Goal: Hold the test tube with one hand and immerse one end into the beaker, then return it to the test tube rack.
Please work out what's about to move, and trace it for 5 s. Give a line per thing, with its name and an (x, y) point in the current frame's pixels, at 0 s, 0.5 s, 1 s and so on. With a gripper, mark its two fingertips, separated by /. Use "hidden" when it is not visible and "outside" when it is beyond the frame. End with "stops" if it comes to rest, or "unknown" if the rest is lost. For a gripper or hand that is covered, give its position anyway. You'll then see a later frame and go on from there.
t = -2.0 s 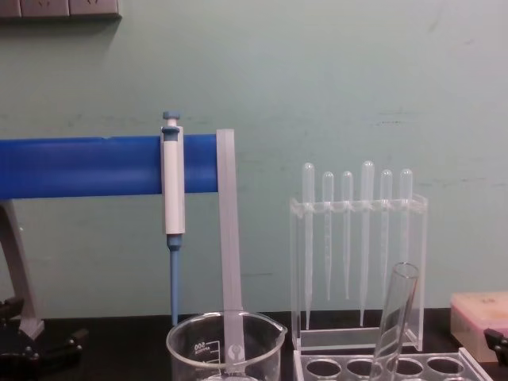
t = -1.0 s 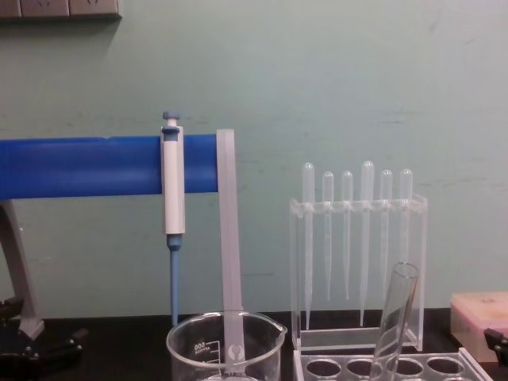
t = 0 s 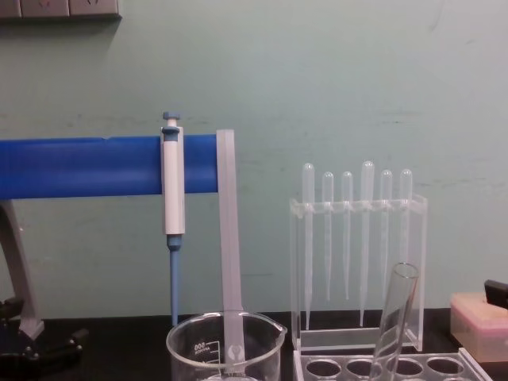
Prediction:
glass test tube: (386, 361) (386, 361) (386, 361) (386, 361) (386, 361) (386, 361) (386, 361) (389, 357) (387, 341) (378, 300) (367, 260)
robot's right gripper: (494, 295)/outside (501, 363)/outside (432, 364)/(436, 296) (390, 347)/(400, 289) (368, 346)/(381, 290) (359, 356)/(373, 300) (361, 345)/(371, 305) (368, 330)/(371, 316) (362, 313)/(366, 300) (356, 261)/(359, 252) (347, 222)/(351, 214)

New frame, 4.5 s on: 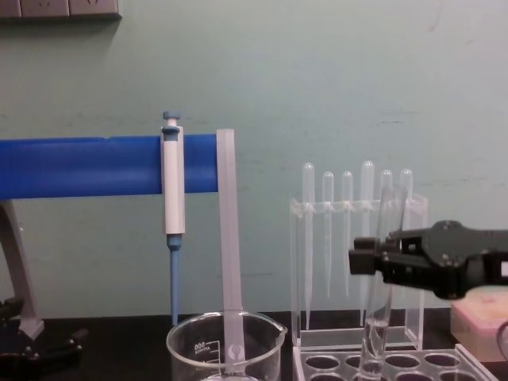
glass test tube: (378, 300) (367, 260) (355, 221) (302, 177) (244, 186) (230, 233) (227, 280) (225, 305) (226, 320) (229, 331) (229, 333)
robot's right gripper: (356, 261)/(359, 252) (347, 222)/(351, 214) (334, 190)/(338, 184) (271, 140)/(277, 134) (214, 148)/(220, 143) (202, 204)/(208, 197) (199, 255)/(205, 246) (195, 279)/(201, 269) (200, 295)/(206, 284) (201, 306)/(207, 295) (202, 308)/(209, 297)

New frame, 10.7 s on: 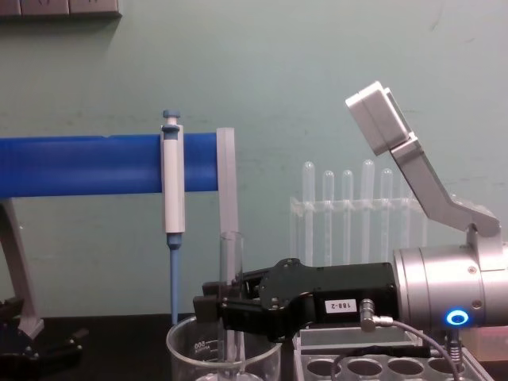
glass test tube: (230, 334) (230, 334) (230, 334) (227, 330) (225, 313) (232, 261) (252, 193) (298, 177) (370, 229) (390, 268) (387, 284)
robot's right gripper: (201, 308)/(208, 297) (201, 308)/(208, 297) (201, 308)/(208, 297) (201, 308)/(208, 297) (195, 288)/(202, 277) (202, 228)/(208, 219) (224, 161)/(230, 153) (272, 148)/(277, 140) (340, 199)/(344, 189) (360, 236)/(365, 225) (359, 252)/(363, 241)

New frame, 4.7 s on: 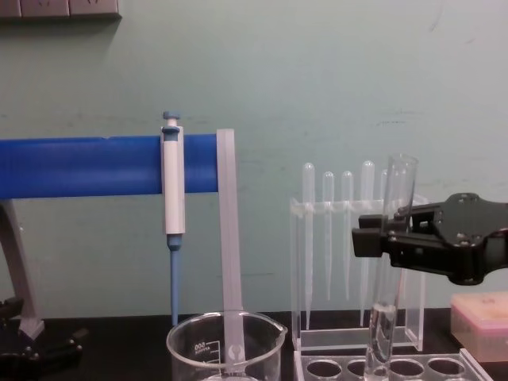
glass test tube: (389, 276) (387, 290) (385, 306) (386, 323) (387, 338) (388, 346) (388, 355) (387, 359) stops
robot's right gripper: (360, 243)/(365, 232) (358, 256)/(363, 245) (357, 272)/(362, 261) (362, 289)/(367, 278) (358, 307)/(363, 296) (356, 322)/(361, 310) (355, 321)/(361, 308) (348, 333)/(363, 297) (340, 292)/(363, 240) (363, 218)/(398, 170) (431, 220)/(488, 190)

